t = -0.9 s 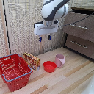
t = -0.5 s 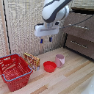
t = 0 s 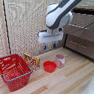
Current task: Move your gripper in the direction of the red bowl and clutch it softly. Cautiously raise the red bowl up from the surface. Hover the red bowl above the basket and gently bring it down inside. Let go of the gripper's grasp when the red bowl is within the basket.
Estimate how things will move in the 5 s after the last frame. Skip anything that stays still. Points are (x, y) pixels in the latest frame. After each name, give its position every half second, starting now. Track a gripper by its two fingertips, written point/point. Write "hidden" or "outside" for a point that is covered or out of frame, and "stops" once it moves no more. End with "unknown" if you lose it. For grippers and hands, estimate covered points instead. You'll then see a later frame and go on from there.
red bowl: (50, 67) (50, 67) (50, 67) (50, 67) (50, 67) (50, 68) (49, 68) (49, 59) (48, 50) (44, 43) (36, 43)
pink mug: (60, 61) (60, 61) (60, 61) (59, 59) hidden hidden (59, 58) stops
gripper: (54, 47)/(46, 48) (58, 56)/(49, 57) (61, 64)/(52, 65) (61, 68)/(53, 69) (61, 69)/(53, 70) (59, 69)/(55, 70) (56, 67)/(56, 67) (56, 59)/(56, 59) (55, 50)/(54, 50) (52, 43)/(51, 43) (43, 42)/(43, 42)

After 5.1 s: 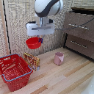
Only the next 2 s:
red bowl: (34, 43) (22, 48) (14, 57) (14, 64) (14, 75)
gripper: (41, 42)/(41, 42) (30, 47)/(30, 47) (22, 55)/(22, 55) (21, 61)/(21, 61) (21, 57)/(14, 57)

